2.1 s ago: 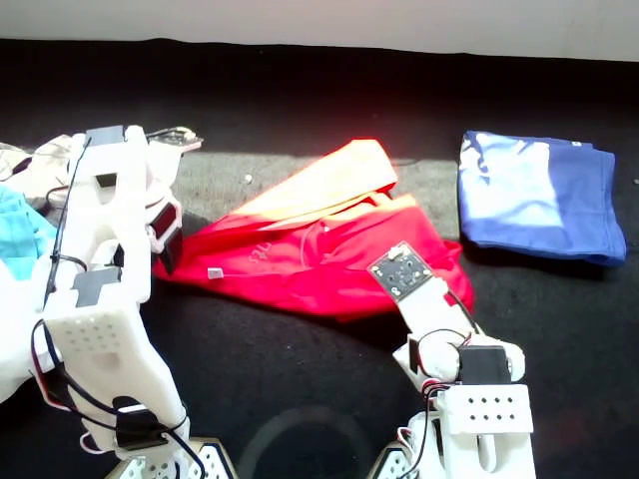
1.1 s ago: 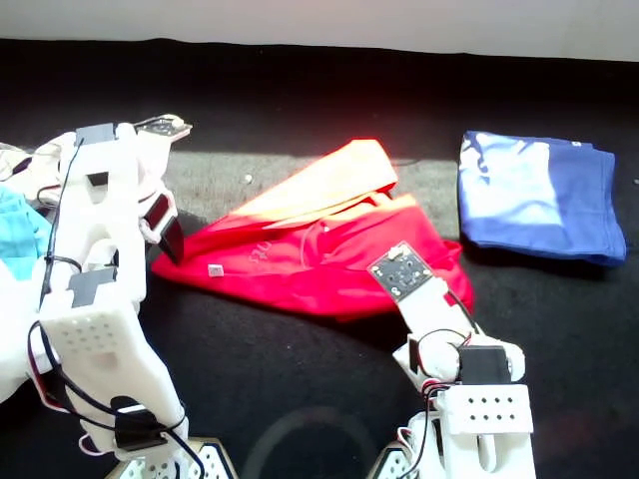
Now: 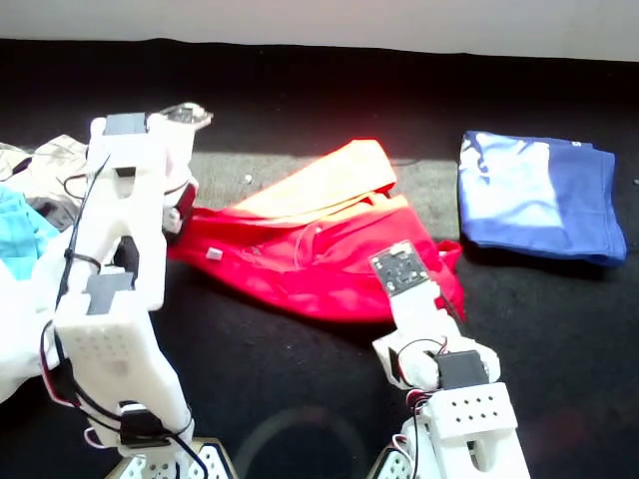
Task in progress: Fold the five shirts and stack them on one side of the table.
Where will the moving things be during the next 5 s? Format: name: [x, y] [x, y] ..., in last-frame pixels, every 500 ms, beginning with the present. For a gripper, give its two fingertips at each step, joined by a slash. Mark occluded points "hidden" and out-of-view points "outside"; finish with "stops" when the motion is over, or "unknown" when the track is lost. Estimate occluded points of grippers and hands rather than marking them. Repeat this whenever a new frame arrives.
red T-shirt: [337, 244] [334, 230] [330, 218] [332, 217] [332, 217] [330, 218] [329, 219] [328, 221] [329, 221] [338, 223] [366, 234]
left gripper: [171, 246]/[165, 245] [175, 209]/[167, 208] [172, 201]/[164, 200] [173, 205]/[165, 204] [173, 204]/[165, 203] [166, 207]/[158, 206] [159, 213]/[152, 212] [156, 218]/[148, 217] [154, 222]/[146, 221] [156, 228]/[148, 227] [170, 218]/[162, 217]
right gripper: [418, 317]/[427, 314] [408, 296]/[416, 293] [396, 236]/[405, 233] [411, 199]/[427, 197] [404, 218]/[443, 214] [349, 253]/[388, 237] [331, 295]/[368, 276] [331, 316]/[357, 301] [360, 299]/[371, 293] [408, 270]/[419, 267] [490, 244]/[501, 245]

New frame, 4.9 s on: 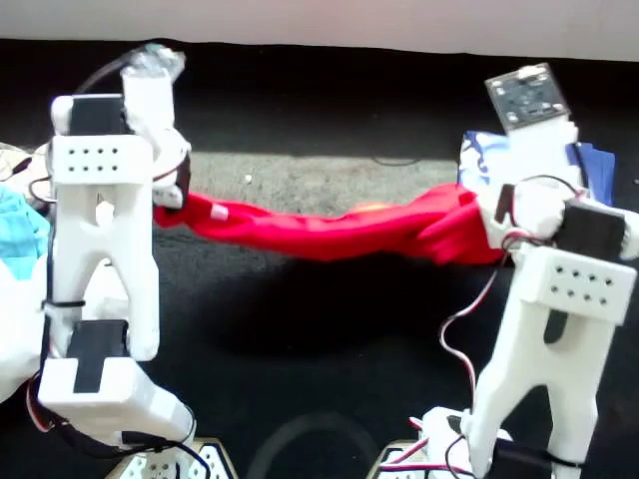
red T-shirt: [367, 229] [359, 256] [363, 263] [367, 269] [369, 271] [368, 266] [349, 205] [344, 172] [326, 249] [328, 287] [334, 303]
left gripper: [172, 213]/[164, 212] [161, 241]/[153, 239] [157, 252]/[149, 250] [153, 263]/[145, 261] [151, 265]/[143, 263] [152, 253]/[144, 251] [144, 186]/[135, 185] [140, 166]/[131, 166] [161, 264]/[152, 262] [171, 304]/[163, 302] [172, 308]/[164, 306]
right gripper: [492, 236]/[503, 237] [481, 278]/[492, 279] [437, 253]/[457, 250] [393, 229]/[421, 221] [370, 208]/[398, 199] [378, 193]/[393, 189] [407, 132]/[418, 130] [436, 108]/[448, 106] [431, 255]/[442, 254] [435, 354]/[446, 352] [439, 338]/[476, 326]

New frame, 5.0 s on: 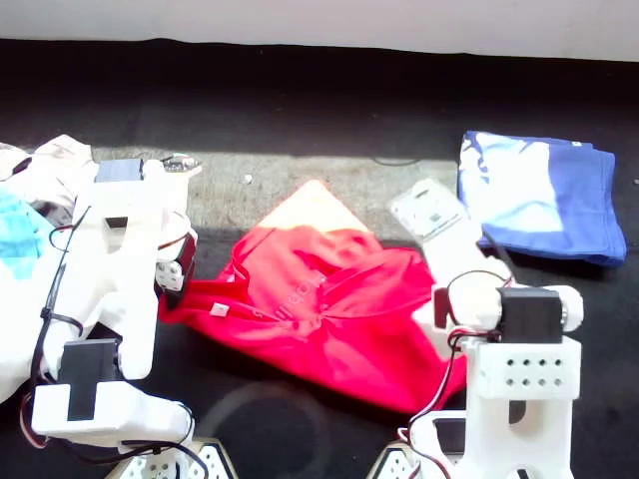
red T-shirt: [334, 303] [334, 303] [334, 303] [342, 284] [348, 270] [349, 280] [345, 293] [343, 296] [342, 296] [341, 294] [340, 272]
left gripper: [172, 308]/[164, 306] [172, 308]/[164, 306] [173, 303]/[165, 301] [172, 275]/[164, 273] [172, 253]/[164, 251] [172, 261]/[164, 259] [173, 293]/[165, 291] [171, 300]/[163, 298] [166, 300]/[158, 298] [166, 300]/[158, 298] [166, 292]/[158, 290]
right gripper: [439, 338]/[476, 326] [420, 265]/[462, 260] [387, 268]/[423, 258] [406, 221]/[428, 215] [422, 193]/[432, 191] [426, 248]/[437, 244] [417, 331]/[428, 326] [415, 330]/[449, 316] [420, 305]/[456, 300] [406, 299]/[423, 294] [402, 248]/[412, 245]

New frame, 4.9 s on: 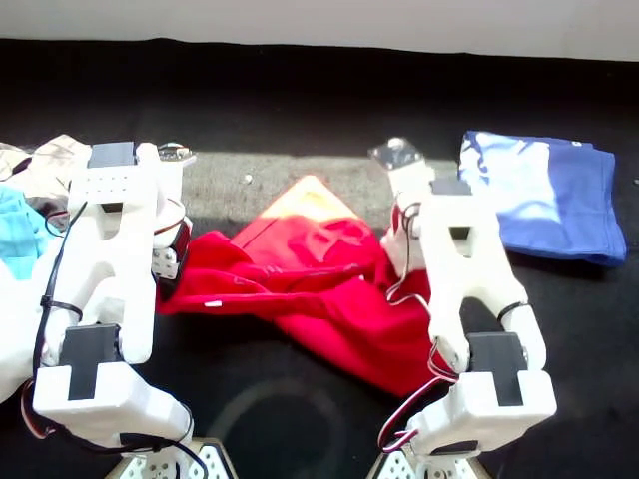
red T-shirt: [339, 284] [344, 223] [343, 228] [341, 228] [338, 229] [338, 231] stops
left gripper: [166, 300]/[158, 298] [167, 259]/[159, 257] [178, 290]/[171, 288] [172, 285]/[165, 283] [167, 280]/[160, 278] stops
right gripper: [401, 272]/[411, 269] [406, 151]/[416, 148] [401, 173]/[414, 170] [401, 227]/[427, 221] [401, 281]/[439, 272] [392, 312]/[418, 303] [385, 335]/[405, 325] [386, 328]/[420, 313] [387, 341]/[417, 329] [382, 344]/[400, 334] [388, 341]/[402, 333]

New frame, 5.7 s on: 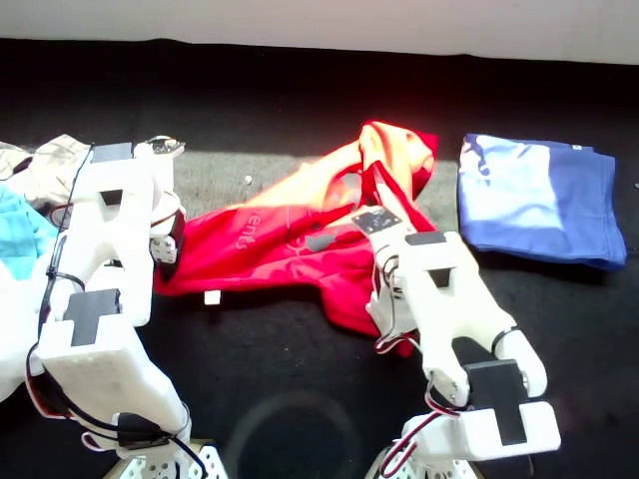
red T-shirt: [336, 236] [336, 241] [337, 246] [337, 246] [337, 246] [337, 246] [336, 245] [336, 245] [343, 229] [353, 202] [350, 179]
left gripper: [167, 280]/[160, 278] [185, 297]/[178, 294] [221, 319]/[163, 304] [228, 326]/[173, 314] [224, 332]/[177, 320] [217, 331]/[192, 324] [216, 323]/[183, 312] [217, 318]/[175, 306] [211, 284]/[179, 277] [200, 228]/[182, 224] [178, 170]/[166, 168]
right gripper: [395, 336]/[405, 332] [440, 308]/[450, 308] [459, 304]/[469, 306] [459, 304]/[469, 306] [459, 304]/[469, 306] [459, 304]/[469, 306] [459, 304]/[469, 306] [459, 304]/[469, 306] [471, 270]/[481, 271] [490, 212]/[501, 213] [522, 143]/[538, 144]

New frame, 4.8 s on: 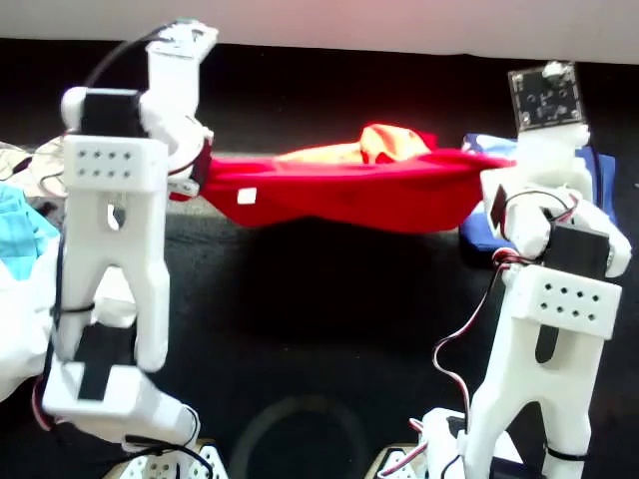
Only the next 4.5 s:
red T-shirt: [359, 186] [336, 169] [344, 174] [331, 204] [326, 281] [334, 262] [327, 251] [316, 250] [312, 255] [312, 260]
left gripper: [193, 194]/[184, 193] [156, 136]/[140, 132] [122, 132]/[87, 123] [85, 148]/[44, 138] [55, 182]/[9, 188] [145, 172]/[120, 171] [174, 153]/[159, 150] [180, 135]/[171, 133] [183, 146]/[172, 145] [184, 164]/[169, 163]
right gripper: [501, 178]/[513, 178] [554, 92]/[576, 94] [578, 92]/[606, 96] [591, 154]/[630, 161] [600, 219]/[637, 230] [538, 163]/[561, 166] [490, 143]/[505, 143] [449, 140]/[460, 139] [418, 148]/[432, 145] [404, 157]/[422, 153]

